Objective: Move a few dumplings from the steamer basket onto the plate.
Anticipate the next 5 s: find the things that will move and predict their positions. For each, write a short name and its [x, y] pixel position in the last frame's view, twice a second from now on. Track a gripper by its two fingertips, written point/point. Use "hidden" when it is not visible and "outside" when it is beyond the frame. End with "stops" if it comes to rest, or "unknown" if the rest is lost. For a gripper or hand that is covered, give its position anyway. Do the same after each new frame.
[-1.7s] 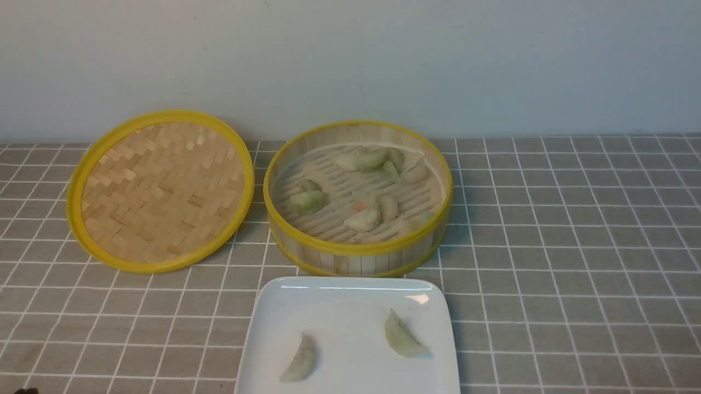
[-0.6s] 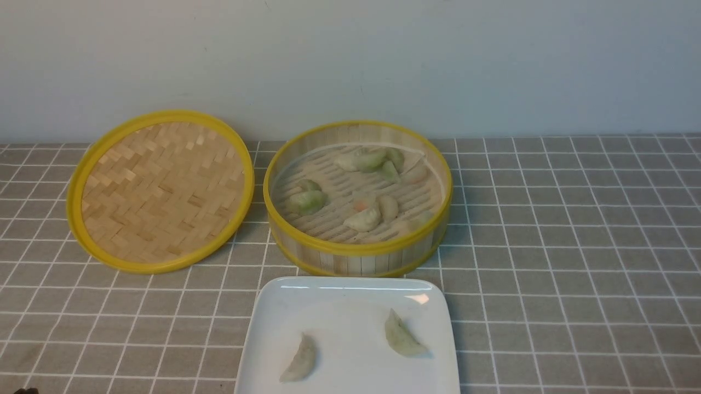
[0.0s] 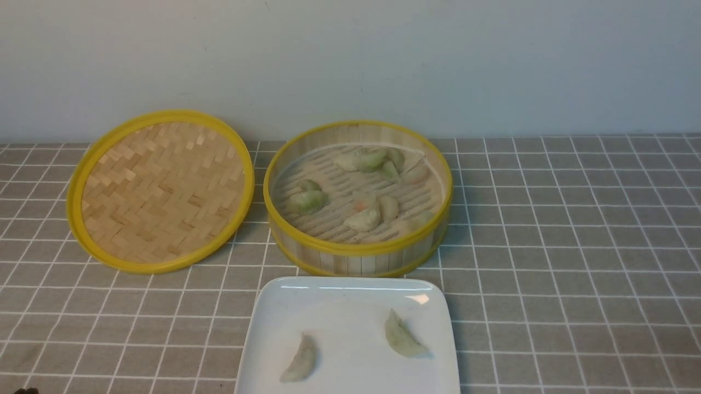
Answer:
pale beige dumpling: [388, 208] [388, 208] [388, 208] [388, 208] [388, 208] [388, 208] [388, 208] [393, 173] [399, 138] [371, 257] [363, 359]
robot's right gripper: outside outside outside [593, 168]/[593, 168] [440, 166]/[451, 165] [366, 193]/[397, 185] [383, 196]/[413, 185] [379, 212]/[404, 204] [392, 149]/[407, 144] [355, 277]/[372, 270] [342, 359]/[371, 340]

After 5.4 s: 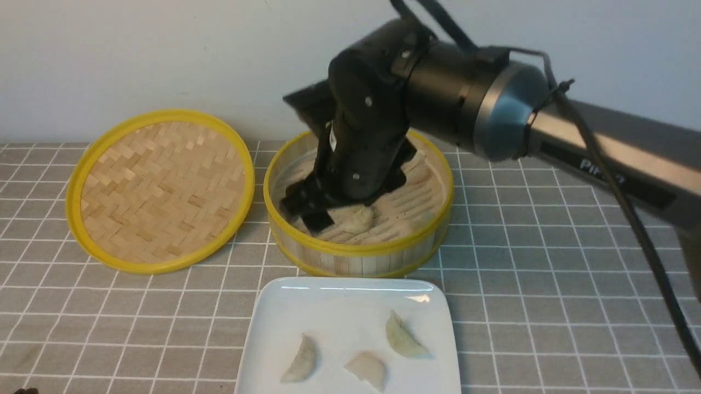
whitish pleated dumpling: [357, 220] [357, 220] [351, 227] [342, 235] [334, 243] [348, 315] stops
pink-tinted dumpling: hidden [358, 199] hidden hidden hidden hidden [358, 199] [358, 199] hidden [379, 209] [372, 320]
robot's right gripper: [317, 221]/[363, 197] [343, 199]/[386, 186] [341, 227]/[375, 217] [314, 162]/[347, 155] [312, 256]/[348, 238] [328, 325]/[362, 305] [302, 224]/[346, 199] [337, 157]/[379, 147] [347, 204]/[371, 197] [363, 172]/[385, 165] [356, 351]/[379, 338]

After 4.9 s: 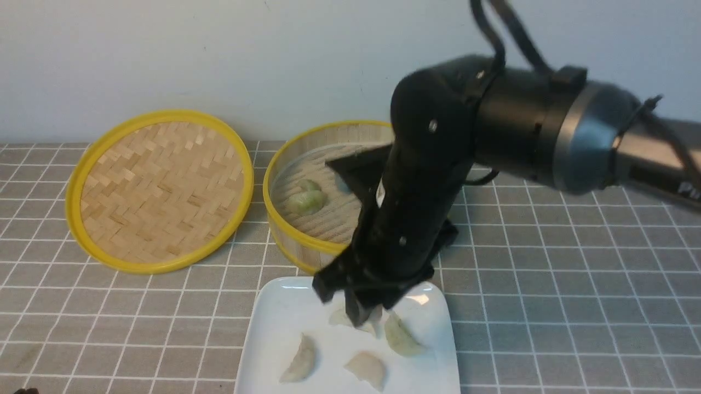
pink-tinted dumpling: [372, 320] hidden hidden [323, 392] hidden hidden hidden hidden hidden hidden hidden
robot's right gripper: [356, 298]/[380, 287] [316, 377]/[359, 354] [368, 234]/[375, 231] [600, 39]/[600, 39] outside outside outside outside outside outside outside

